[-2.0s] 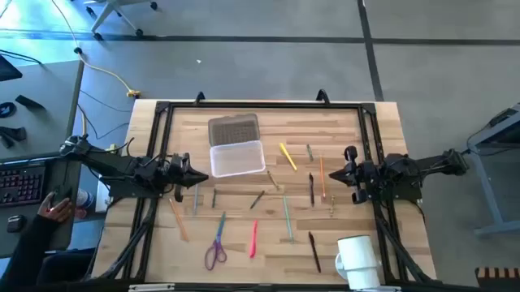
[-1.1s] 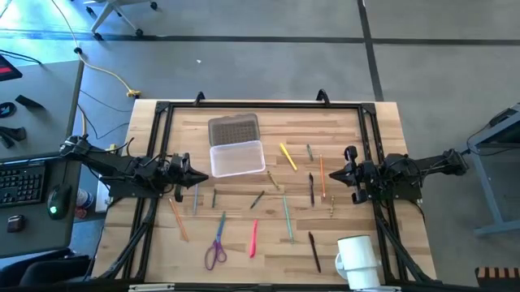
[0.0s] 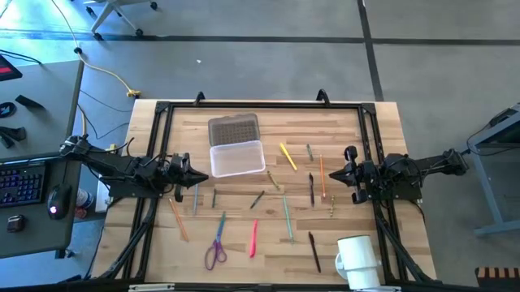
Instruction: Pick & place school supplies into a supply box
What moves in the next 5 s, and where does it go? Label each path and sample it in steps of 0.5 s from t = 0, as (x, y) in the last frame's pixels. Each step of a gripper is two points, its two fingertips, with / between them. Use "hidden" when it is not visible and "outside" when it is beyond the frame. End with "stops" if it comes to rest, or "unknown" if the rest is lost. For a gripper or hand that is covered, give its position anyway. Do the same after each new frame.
robot's left gripper: (208, 178)/(208, 179) (208, 178)/(208, 179) (208, 178)/(208, 179) (208, 178)/(208, 179) (208, 178)/(208, 179) (208, 177)/(208, 178) (208, 177)/(208, 179) (208, 171)/(208, 173) (202, 160)/(204, 164) stops
robot's right gripper: (329, 176)/(329, 176) (329, 176)/(329, 176) (329, 176)/(329, 176) (329, 176)/(329, 176) (329, 176)/(329, 176) (329, 176)/(329, 176) (329, 176)/(329, 176) (329, 176)/(329, 176) (331, 173)/(331, 173) (336, 145)/(336, 145) (335, 143)/(335, 143)

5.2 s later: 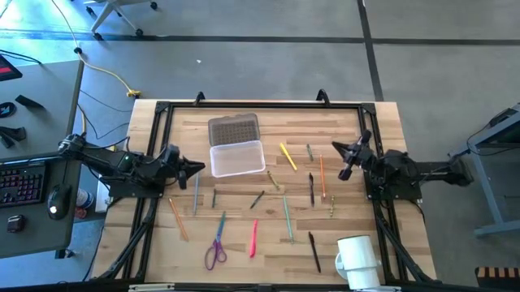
green crayon: (310, 152) (310, 152) (310, 152) hidden hidden hidden hidden hidden hidden hidden (242, 152)
robot's left gripper: (204, 165)/(205, 167) (207, 165)/(208, 166) (214, 164)/(215, 166) stops
robot's right gripper: (332, 144)/(332, 144) (328, 135)/(328, 135) (319, 143)/(320, 141) (311, 138)/(315, 134) (305, 150)/(309, 146) (306, 151)/(310, 148) (309, 150)/(309, 149) (280, 139)/(280, 139) (245, 152)/(246, 151) (240, 152)/(240, 151) (240, 153)/(240, 150)

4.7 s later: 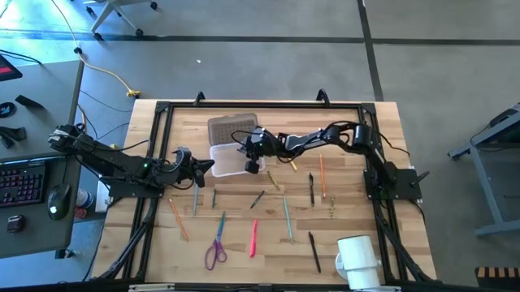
green crayon: hidden (242, 152) (243, 157) (241, 165) (240, 170) stops
dark gray crayon: (257, 200) (257, 200) (257, 200) (257, 200) (257, 200) (256, 199) (249, 177) (243, 156) stops
robot's left gripper: (214, 162)/(215, 163) (214, 162)/(215, 163) (214, 162)/(215, 164) (214, 161)/(215, 163) (213, 161)/(214, 162) (214, 162)/(215, 163) (213, 162)/(215, 163) (216, 165)/(217, 166) (216, 158)/(217, 161) (213, 188)/(217, 193) (212, 196)/(217, 199)
robot's right gripper: (241, 152)/(241, 150) (237, 156)/(237, 151) (250, 200)/(247, 195) (260, 204)/(256, 199) (256, 205)/(253, 200) (254, 202)/(254, 202) (236, 172)/(236, 171) (241, 157)/(241, 157) stops

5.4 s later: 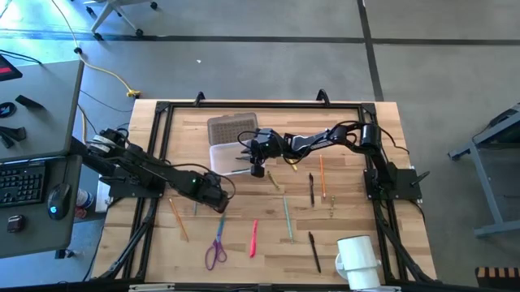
robot's left gripper: (210, 195)/(215, 199) (212, 195)/(213, 196) (222, 195)/(223, 196) (228, 161)/(229, 162) (226, 156)/(228, 158) (225, 157)/(228, 161) (228, 142)/(230, 147) (203, 120)/(207, 124) (186, 136)/(190, 139) (193, 141)/(197, 144) (193, 145)/(197, 148)
robot's right gripper: (241, 158)/(242, 154) (232, 167)/(232, 163) (244, 165)/(243, 160) (266, 150)/(266, 144) (279, 163)/(279, 158) (285, 152)/(287, 149) stops

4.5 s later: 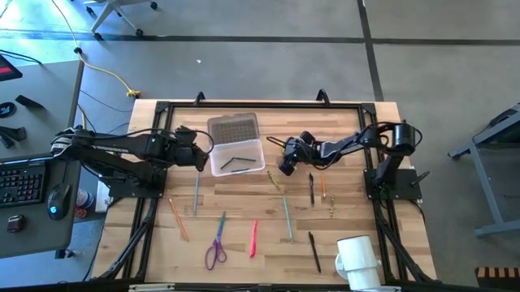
yellow marker: (290, 158) (286, 156) (282, 154) (256, 156) (240, 157) (239, 156) (237, 158) stops
robot's left gripper: (193, 141)/(197, 144) (193, 145)/(197, 148) (194, 146)/(198, 148) (194, 146)/(198, 149) (193, 147)/(197, 150) (193, 147)/(197, 150) (194, 147)/(197, 150) (193, 147)/(196, 150) (192, 150)/(196, 152) (196, 153)/(200, 156) (206, 153)/(209, 156)
robot's right gripper: (284, 153)/(288, 148) (286, 152)/(288, 150) (278, 153)/(279, 152) (249, 153)/(249, 151) (227, 155)/(227, 153) (229, 156)/(229, 153) (220, 161)/(220, 156) (236, 171)/(236, 166) (283, 164)/(284, 161) (311, 164)/(313, 162) (317, 168)/(321, 165)

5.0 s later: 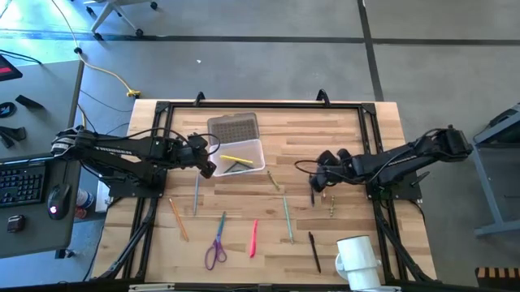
orange pencil: (323, 178) (323, 178) (323, 178) (323, 178) (324, 179) (326, 180) (326, 179) (323, 178) (317, 175) (310, 170) hidden
yellow crayon: (331, 206) (331, 206) (331, 206) (331, 206) (336, 207) (340, 209) (345, 212) (351, 216) stops
robot's right gripper: (317, 168)/(321, 165) (318, 162)/(324, 157) (319, 163)/(325, 160) (320, 165)/(326, 161) (322, 166)/(328, 162) (319, 167)/(321, 165) (314, 169)/(315, 168) (308, 170)/(310, 167) (305, 168)/(305, 168) (271, 150)/(271, 150) (227, 152)/(227, 152)

